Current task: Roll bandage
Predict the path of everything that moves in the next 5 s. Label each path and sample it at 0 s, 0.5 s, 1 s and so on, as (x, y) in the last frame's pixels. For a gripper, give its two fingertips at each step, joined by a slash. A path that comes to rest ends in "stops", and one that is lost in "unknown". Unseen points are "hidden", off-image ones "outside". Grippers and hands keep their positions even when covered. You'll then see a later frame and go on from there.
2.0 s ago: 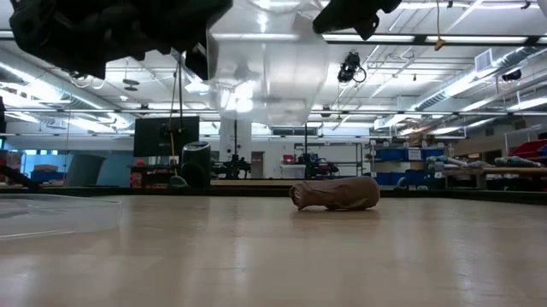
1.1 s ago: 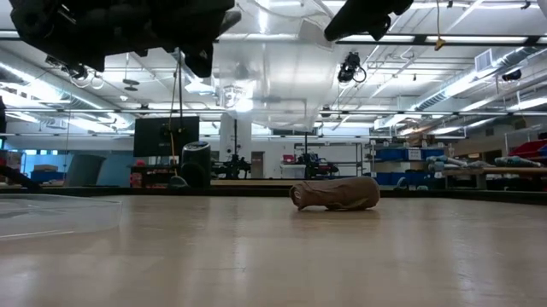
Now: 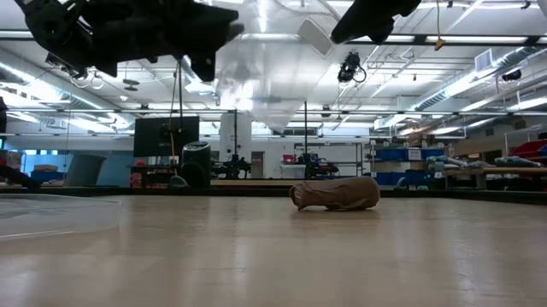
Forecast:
clear zip bag: (273, 58) (268, 49) (268, 53) (268, 56) (273, 56) (278, 56) (299, 59) (292, 72) (252, 82) (229, 88) (211, 94)
robot's left gripper: (242, 25)/(237, 13) outside (260, 5)/outside outside outside (269, 10)/(269, 9) (296, 27)/(296, 27) (283, 32)/(283, 32) (228, 37)/(228, 37) (200, 36)/(200, 36) (194, 46)/(194, 46)
robot's right gripper: (334, 38)/(334, 39) (338, 36)/(337, 38) (341, 44)/(340, 45) (344, 49)/(343, 50) (342, 47)/(341, 48) (323, 25)/(322, 27) (321, 24)/(320, 26) (323, 51)/(322, 54) (335, 39)/(331, 50) (318, 125)/(311, 127) (312, 183)/(305, 183)

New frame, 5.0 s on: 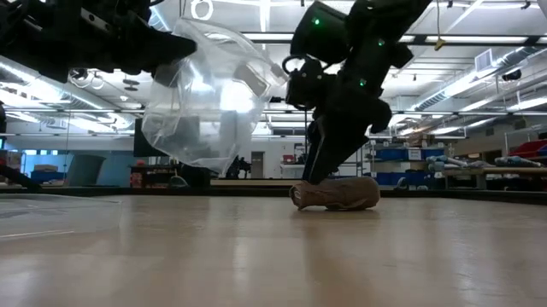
clear zip bag: (211, 94) (212, 94) (213, 95) (213, 95) (206, 89) (194, 95) (203, 100) (201, 104) (205, 69) (208, 34) (209, 35)
brown rolled bandage: (335, 194) (344, 195) (348, 195) (330, 194) (327, 194) (331, 188) (334, 129) (280, 1) hidden hidden hidden
robot's left gripper: (194, 46)/(194, 46) (194, 48)/(194, 48) (194, 48)/(194, 48) (194, 48)/(194, 48) (193, 42)/(193, 42) (192, 45)/(192, 45) (192, 55)/(192, 55) (182, 42)/(182, 42) outside outside outside
robot's right gripper: (312, 183)/(305, 183) (319, 189)/(311, 197) (315, 191)/(315, 191) (324, 158)/(323, 159) (301, 163)/(300, 162) (299, 212)/(296, 200) (307, 137)/(307, 137) outside outside outside outside

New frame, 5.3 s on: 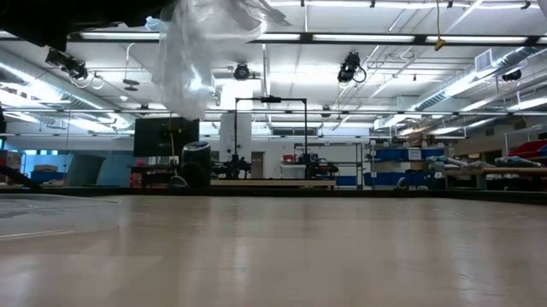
clear zip bag: (210, 36) (211, 34) (213, 32) (218, 32) (223, 39) (230, 46) (214, 48) (204, 51) (207, 48) (206, 40) (206, 32)
brown rolled bandage: hidden hidden hidden hidden (241, 10) (250, 15) (240, 32) (233, 41) (233, 35) (227, 28) (221, 20)
robot's right gripper: outside outside outside outside outside outside (227, 18)/(230, 22) (232, 3)/(241, 27) outside outside outside/(279, 11)

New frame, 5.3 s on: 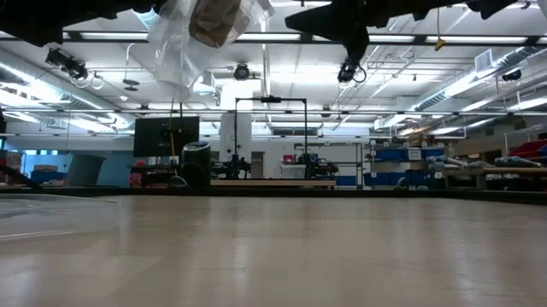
clear zip bag: (205, 27) (202, 20) (207, 16) (207, 14) (218, 23) (228, 32) (232, 49) (264, 124) (280, 133) (252, 126) (252, 126)
brown rolled bandage: (217, 15) (216, 10) (224, 7) (225, 3) (229, 25) (234, 46) (224, 83) (264, 167) (290, 178) (267, 174) (259, 172)
robot's left gripper: outside outside outside outside outside outside (211, 4)/(211, 4) (209, 77)/(205, 74) (216, 60)/(213, 54) (258, 39)/(256, 34) (290, 62)/(291, 59)
robot's right gripper: outside/(284, 22) outside/(278, 6) outside/(276, 1) outside outside outside outside (312, 72)/(312, 72) (322, 64)/(322, 64) (300, 56)/(300, 56) (299, 54)/(299, 54)

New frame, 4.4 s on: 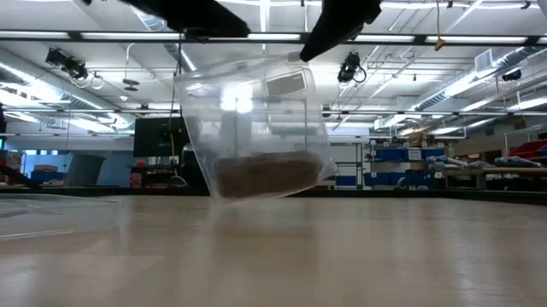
clear zip bag: (252, 126) (254, 126) (249, 126) (248, 128) (231, 133) (239, 126) (241, 123) (236, 125) (231, 125) (232, 108) (231, 123)
brown rolled bandage: (268, 174) (261, 172) (254, 171) (253, 172) (231, 180) (242, 174) (245, 170) (238, 171) (231, 173) (232, 157) (234, 178)
robot's left gripper: (247, 33)/(244, 29) (290, 60)/(290, 56) (291, 61)/(291, 58) (287, 64)/(287, 64) (273, 75)/(273, 75) (279, 62)/(279, 62) (284, 55)/(284, 55) (283, 56)/(282, 56) (276, 63)/(276, 63) (276, 42)/(276, 41) (270, 48)/(270, 47)
robot's right gripper: (303, 59)/(303, 59) (299, 54)/(299, 54) (297, 53)/(297, 53) (299, 55)/(299, 55) (314, 68)/(314, 68) (294, 48)/(295, 53) (290, 47)/(291, 48) (295, 57)/(295, 57) (301, 61)/(301, 61) (304, 78)/(305, 79) (294, 42)/(296, 53)

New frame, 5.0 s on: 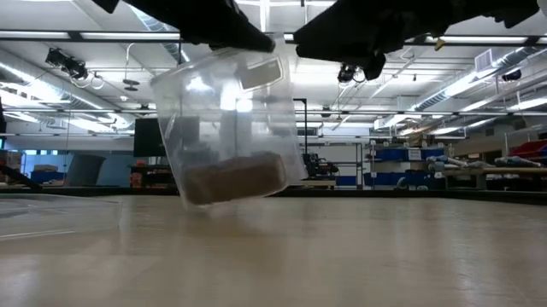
clear zip bag: (231, 123) (238, 113) (237, 113) (222, 102) (221, 122) (223, 122) (224, 123) (225, 123) (211, 129) (198, 135) (190, 138)
brown rolled bandage: (234, 178) (248, 166) (248, 165) (222, 153) (223, 178) (226, 179) (230, 179) (233, 180) (212, 186) (191, 191) (178, 194)
robot's left gripper: (270, 48)/(270, 47) (275, 33)/(275, 33) (277, 30)/(277, 30) (281, 24)/(280, 20) (270, 52)/(270, 52) (272, 48)/(272, 48) (276, 40)/(275, 40) (272, 49)/(272, 49) (262, 50)/(260, 48) (262, 58)/(255, 52) outside
robot's right gripper: (294, 42)/(296, 53) (285, 32)/(288, 45) (284, 37)/(284, 37) (284, 36)/(284, 36) (286, 34)/(286, 34) (285, 29)/(287, 39) (280, 39)/(280, 40) (285, 42)/(285, 42) (294, 45)/(294, 47) (316, 47)/(317, 54) (316, 58)/(317, 66)

